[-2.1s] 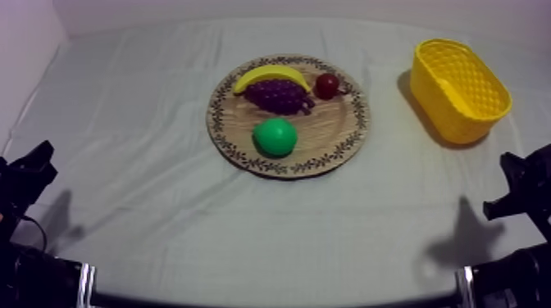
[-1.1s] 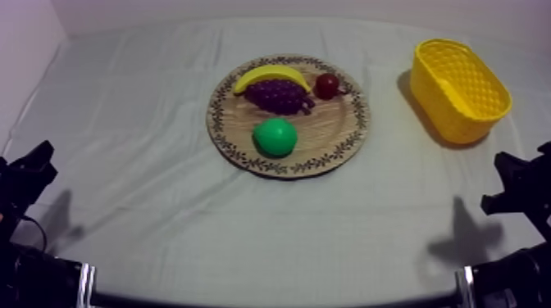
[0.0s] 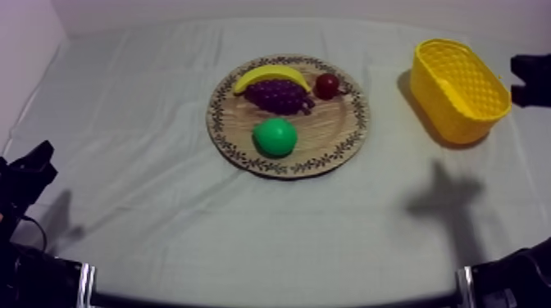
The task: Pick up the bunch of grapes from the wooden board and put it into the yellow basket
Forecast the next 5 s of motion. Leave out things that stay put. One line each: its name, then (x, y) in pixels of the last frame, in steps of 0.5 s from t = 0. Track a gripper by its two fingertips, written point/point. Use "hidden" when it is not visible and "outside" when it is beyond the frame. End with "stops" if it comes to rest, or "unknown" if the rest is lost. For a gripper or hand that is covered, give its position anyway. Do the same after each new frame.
robot's right gripper: (516, 71)/(517, 70) (497, 9)/(497, 9) outside outside outside outside (302, 5)/(302, 5) (292, 19)/(293, 18) (275, 58)/(300, 14) (277, 75)/(303, 26) (271, 105)/(295, 61)

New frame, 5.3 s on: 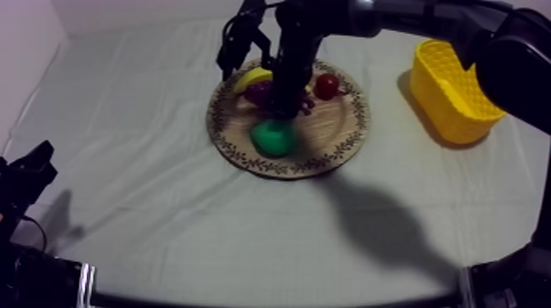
purple bunch of grapes: (279, 96) (279, 97) (279, 97) (278, 98) (282, 94) (292, 62) (346, 36) (426, 29) (477, 34) (476, 47) (464, 61)
robot's right gripper: (271, 119)/(293, 77) (266, 115)/(289, 75) (269, 120)/(291, 82) (267, 122)/(287, 87) (275, 118)/(290, 90) (281, 87)/(301, 59) (328, 60)/(355, 34) (404, 42)/(438, 30) (459, 42)/(495, 39) (462, 32)/(496, 33) (445, 66)/(476, 65)

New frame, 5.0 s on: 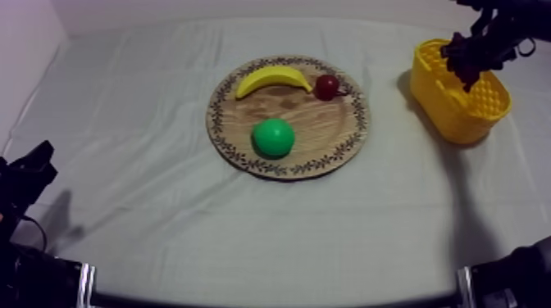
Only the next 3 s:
purple bunch of grapes: (464, 61) (465, 66) (440, 84) (443, 95) stops
robot's right gripper: (445, 66)/(476, 65) (445, 70)/(479, 69) (451, 65)/(495, 63) (475, 71)/(505, 70) (492, 103)/(507, 101) (502, 140)/(503, 140) (501, 168)/(502, 167)

